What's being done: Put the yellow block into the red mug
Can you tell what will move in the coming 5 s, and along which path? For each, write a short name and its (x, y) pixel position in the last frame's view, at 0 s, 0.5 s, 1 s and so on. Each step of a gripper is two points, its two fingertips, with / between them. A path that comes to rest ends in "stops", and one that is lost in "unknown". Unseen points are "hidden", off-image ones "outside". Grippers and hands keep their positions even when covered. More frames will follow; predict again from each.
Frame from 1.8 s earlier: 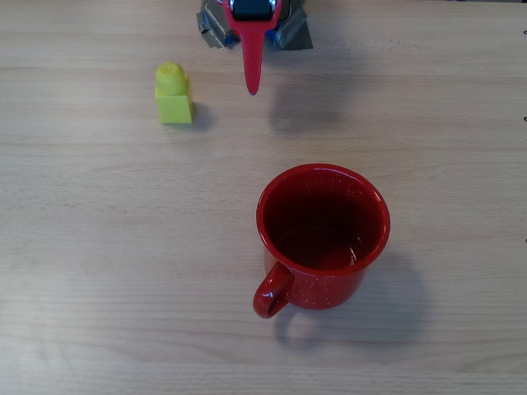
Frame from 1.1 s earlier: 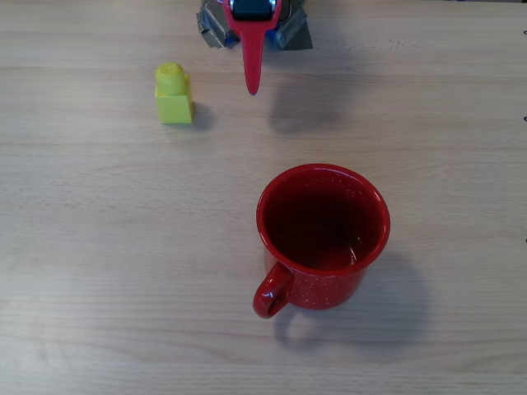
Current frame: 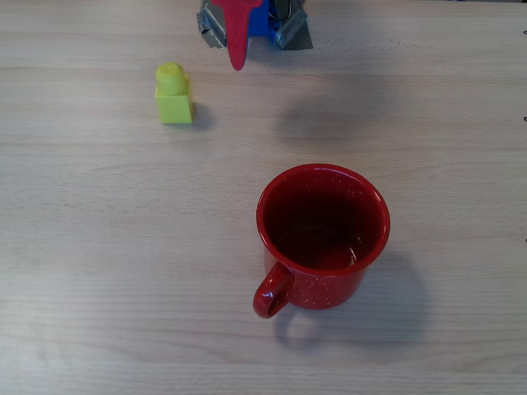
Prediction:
yellow toy block: (174, 95) (174, 95) (174, 95) (174, 95) (174, 95) (174, 95) (174, 96) (174, 95) (189, 89) (227, 81) (265, 74)
red and blue gripper: (237, 69)/(238, 69) (188, 55)/(189, 54) (154, 31)/(157, 28) (150, 67)/(162, 20) (161, 101)/(171, 53) (166, 126)/(175, 74) (171, 123)/(176, 84) (172, 113)/(176, 85) (186, 108)/(189, 78) (227, 102)/(223, 69) (267, 96)/(257, 59)

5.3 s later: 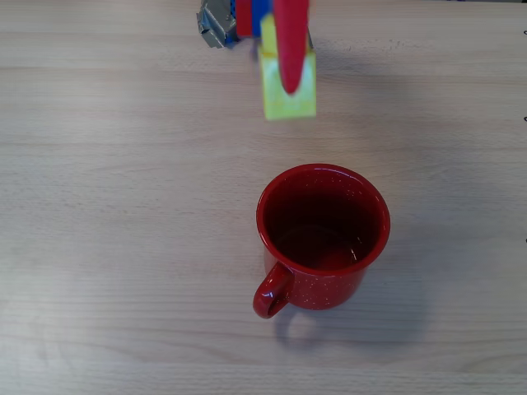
yellow toy block: (287, 69) (311, 153) (323, 192) (320, 229) (318, 253) stops
red and blue gripper: (291, 92)/(278, 53) (315, 177)/(305, 138) (327, 218)/(318, 177) (330, 228)/(317, 180) (327, 215)/(316, 181) (310, 176)/(306, 169) (265, 112)/(262, 108) (233, 46)/(233, 50) (241, 62)/(240, 64) (250, 90)/(250, 91) (260, 91)/(260, 93)

